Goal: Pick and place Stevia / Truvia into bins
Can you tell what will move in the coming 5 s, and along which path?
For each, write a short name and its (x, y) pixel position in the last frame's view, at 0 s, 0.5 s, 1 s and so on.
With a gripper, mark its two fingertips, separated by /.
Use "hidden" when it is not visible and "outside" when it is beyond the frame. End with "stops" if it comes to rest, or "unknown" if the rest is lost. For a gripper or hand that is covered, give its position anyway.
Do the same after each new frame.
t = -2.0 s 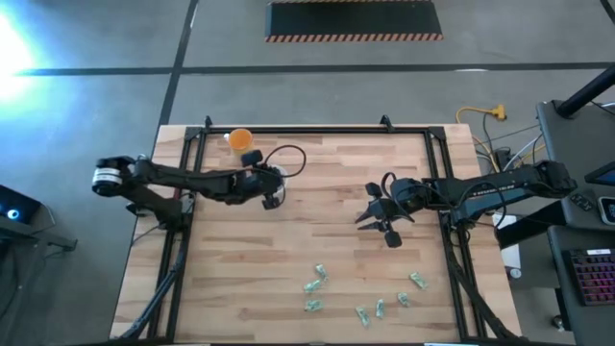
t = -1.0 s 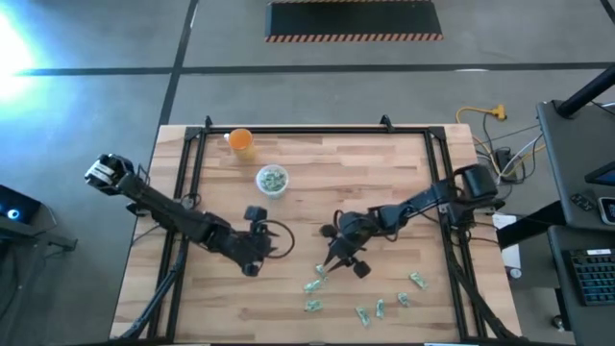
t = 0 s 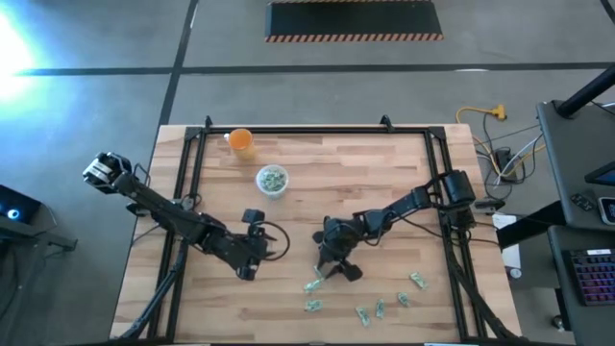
green sweetener packet: (320, 273) (319, 275) (318, 275) (317, 273) (317, 267) (300, 227) (284, 190) (278, 179) stops
robot's left gripper: (276, 240)/(275, 250) (276, 241)/(275, 251) (276, 241)/(275, 251) (276, 240)/(275, 251) (276, 240)/(275, 251) (259, 238)/(259, 248) (257, 240)/(257, 249) (257, 240)/(258, 249) (257, 239)/(257, 249) (258, 240)/(258, 250) (263, 242)/(262, 252)
robot's right gripper: (325, 278)/(318, 270) (324, 280)/(317, 271) (323, 282)/(317, 273) (321, 275)/(317, 270) (321, 271)/(320, 270) (299, 229)/(299, 227) (281, 188)/(281, 186) (277, 181)/(277, 179) (275, 173)/(275, 172) (276, 177)/(277, 172) (300, 205)/(298, 197)

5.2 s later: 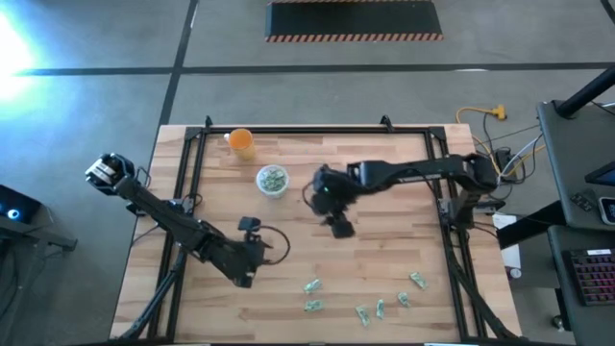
green sweetener packet: (312, 285) (312, 285) (312, 285) (312, 285) (312, 285) (310, 282) (305, 267) (285, 219) (275, 185) (274, 178) (274, 178)
robot's left gripper: (272, 248)/(270, 258) (293, 265)/(291, 274) (303, 280)/(300, 290) (312, 281)/(309, 291) (316, 281)/(312, 290) (313, 282)/(311, 287) (311, 273)/(311, 274) (288, 214)/(288, 214) (274, 179)/(274, 180) stops
robot's right gripper: (320, 223)/(318, 215) (356, 267)/(353, 260) (381, 271)/(380, 265) (385, 274)/(384, 269) stops

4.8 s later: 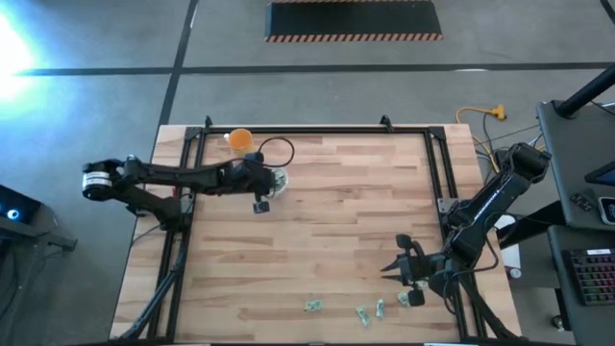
robot's left gripper: (276, 182)/(276, 183) (277, 180)/(277, 184) (274, 177)/(276, 188) (269, 187)/(270, 198) (270, 206)/(269, 218) stops
robot's right gripper: (382, 276)/(381, 272) (382, 276)/(381, 272) (382, 277)/(381, 273) (388, 284)/(387, 281) (401, 283)/(402, 280) (411, 286)/(412, 283) (413, 283)/(415, 280) (418, 282)/(419, 278) (416, 274)/(418, 272) (417, 274)/(423, 266) (419, 276)/(425, 268)

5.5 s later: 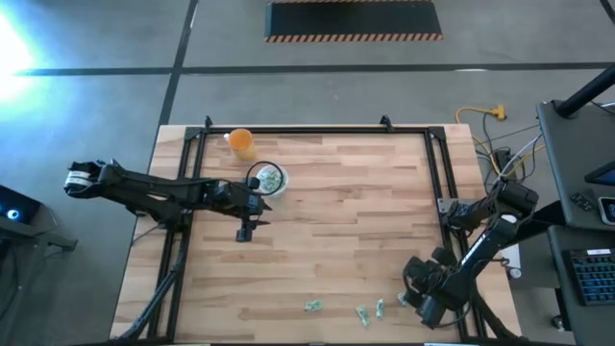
green sweetener packet: hidden hidden (378, 258) (339, 236) (308, 215) (291, 197) (274, 178) (269, 175) stops
robot's left gripper: (271, 210)/(270, 221) (271, 210)/(270, 221) (271, 209)/(270, 220) (269, 198)/(269, 209) (257, 203)/(258, 215) (248, 199)/(250, 211) stops
robot's right gripper: (417, 278)/(421, 272) (410, 278)/(411, 276) (378, 257)/(378, 257) (336, 235)/(336, 235) (303, 213)/(303, 213) (288, 182)/(288, 182) (267, 173)/(267, 173) (266, 174)/(266, 174) (267, 177)/(267, 177) (265, 184)/(266, 177) (264, 180)/(266, 172)

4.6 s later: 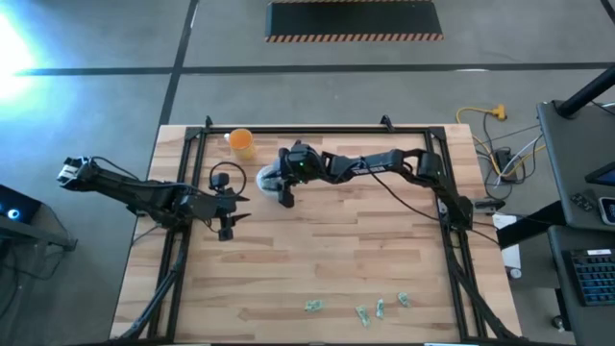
robot's left gripper: (249, 201)/(250, 212) (249, 201)/(250, 213) (249, 202)/(250, 214) (249, 202)/(250, 214) (249, 202)/(250, 214) (249, 202)/(250, 214) (249, 202)/(250, 214) (249, 203)/(250, 215) (249, 205)/(250, 216) (253, 207)/(253, 219) (279, 249)/(273, 261)
robot's right gripper: (264, 187)/(264, 179) (264, 179)/(266, 173) (271, 175)/(271, 174) (268, 174)/(268, 173) (268, 176)/(268, 175) (270, 178)/(270, 177) (268, 178)/(268, 177) (284, 192)/(284, 192) (322, 233)/(322, 233) (369, 277)/(368, 276) (387, 283)/(387, 283)

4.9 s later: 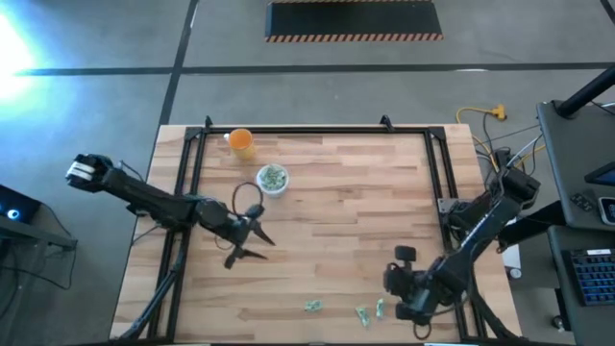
green sweetener packet: (313, 306) (313, 306) (313, 306) (314, 307) (314, 308) (316, 310) (315, 307) (311, 274) (283, 212) (272, 180) (272, 177)
robot's left gripper: (274, 244)/(268, 256) (296, 281)/(288, 291) (306, 298)/(298, 308) (311, 298)/(304, 308) (315, 302)/(307, 311) (312, 303)/(311, 304) (311, 302)/(311, 302) (307, 272)/(307, 272) (277, 211)/(277, 211) (265, 177)/(265, 177) (266, 177)/(267, 178)

